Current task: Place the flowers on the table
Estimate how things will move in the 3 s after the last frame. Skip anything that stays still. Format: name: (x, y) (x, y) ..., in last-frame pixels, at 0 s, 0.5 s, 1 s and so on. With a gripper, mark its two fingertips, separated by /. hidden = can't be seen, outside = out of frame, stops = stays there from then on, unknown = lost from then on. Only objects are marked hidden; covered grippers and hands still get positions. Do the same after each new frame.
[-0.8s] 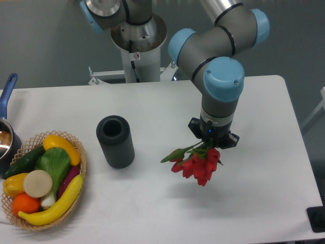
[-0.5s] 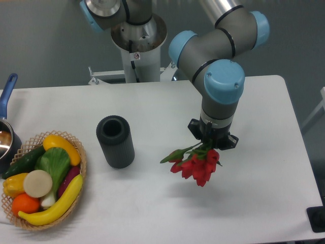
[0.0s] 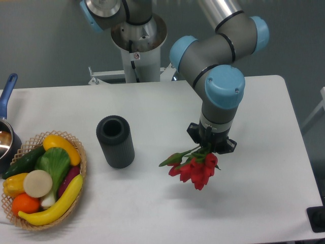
red tulip bouquet: (194, 162) (190, 171) (186, 179) (186, 187) (187, 191) stops
gripper: (212, 153)/(205, 149) (204, 163)/(198, 159) (199, 170)/(192, 167) (200, 178)/(191, 174) (202, 182)/(186, 175) (206, 180)/(181, 167) (221, 167)/(193, 156)

